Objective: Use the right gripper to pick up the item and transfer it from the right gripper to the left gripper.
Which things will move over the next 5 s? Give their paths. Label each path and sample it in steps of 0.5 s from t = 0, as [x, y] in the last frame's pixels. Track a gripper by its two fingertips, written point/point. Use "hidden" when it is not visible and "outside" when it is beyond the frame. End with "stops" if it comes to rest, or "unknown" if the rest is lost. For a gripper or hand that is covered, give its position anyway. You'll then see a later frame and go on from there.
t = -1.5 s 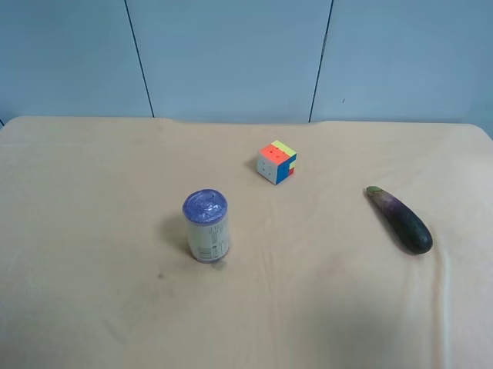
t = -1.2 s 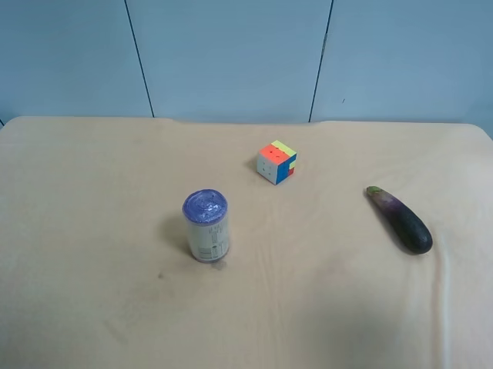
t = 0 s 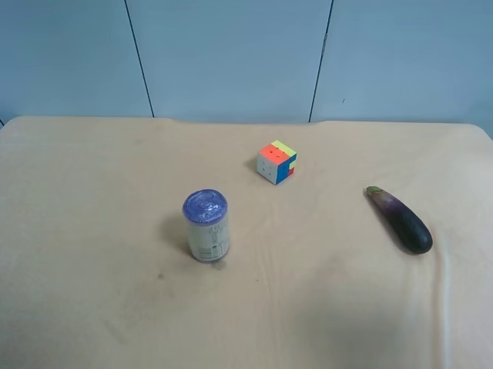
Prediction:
purple eggplant: [401, 220] [401, 220] [401, 220] [401, 220] [401, 220] [401, 220] [401, 219] [389, 198] [367, 164] [301, 105] [281, 69]
right gripper: outside outside [466, 234]/[479, 200] [444, 230]/[454, 199] [407, 223]/[412, 196] [390, 239]/[398, 213] [394, 241]/[405, 220] [389, 227]/[398, 208] [377, 201]/[381, 183] [309, 170]/[305, 146] [286, 149]/[280, 119]

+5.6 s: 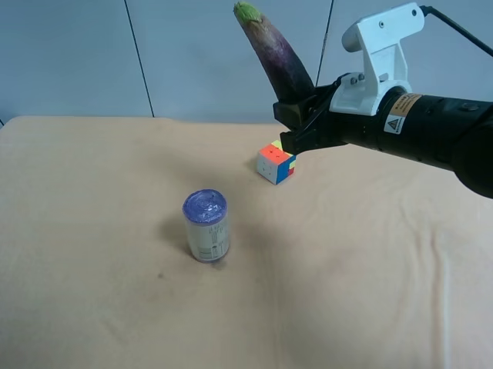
purple eggplant: [279, 61] [279, 51] [277, 52] [274, 54] [274, 59] [264, 70] [256, 78] [257, 76] [257, 75] [232, 78] [214, 75]
left gripper: outside [3, 183]/[1, 175] [121, 115]/[119, 112] [214, 50]/[213, 49] [264, 70]/[256, 66] [286, 70]/[266, 74] [295, 65]/[266, 76] [291, 65]/[268, 75] [286, 65]/[267, 73] [257, 66]/[238, 75] [243, 71]/[220, 77]
right gripper: [283, 144]/[276, 112] [282, 137]/[274, 103] [281, 137]/[272, 104] [279, 140]/[269, 105] [278, 139]/[268, 111] [268, 146]/[256, 121] [260, 153]/[247, 128] [260, 153]/[247, 129] [267, 153]/[253, 129] [344, 153]/[317, 127] outside

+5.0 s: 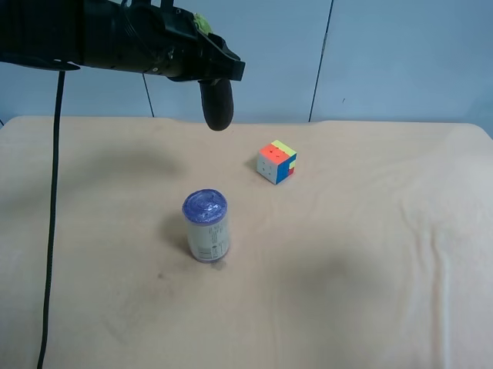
purple eggplant: [214, 75] [206, 45] [198, 36] [195, 50] [192, 51] [189, 50] [181, 52] [145, 100] [98, 168] [93, 194] [109, 191]
left gripper: [243, 71]/[220, 77] [232, 40]/[210, 48] [221, 31]/[198, 39] [217, 49]/[194, 55] [215, 52]/[192, 57] [213, 53]/[189, 58] [206, 60]/[180, 62] [170, 101]/[145, 100] [122, 158]/[98, 153] [118, 185]/[94, 177] [131, 181]/[107, 174]

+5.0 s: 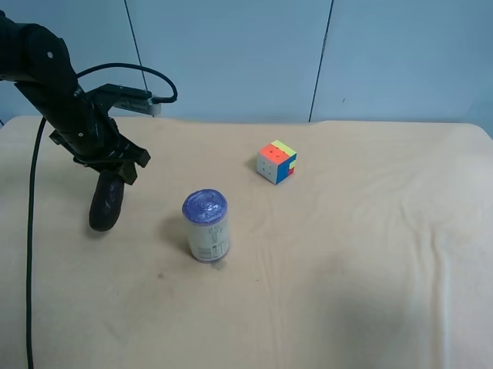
purple eggplant: [110, 191] [126, 205] [122, 209] stops
left gripper: [132, 180]/[109, 174] [144, 180]/[106, 172] [150, 182]/[101, 171] [152, 182]/[99, 171] [152, 183]/[99, 172] [146, 166]/[90, 155] [111, 123]/[43, 114] [58, 106]/[2, 99] outside outside outside

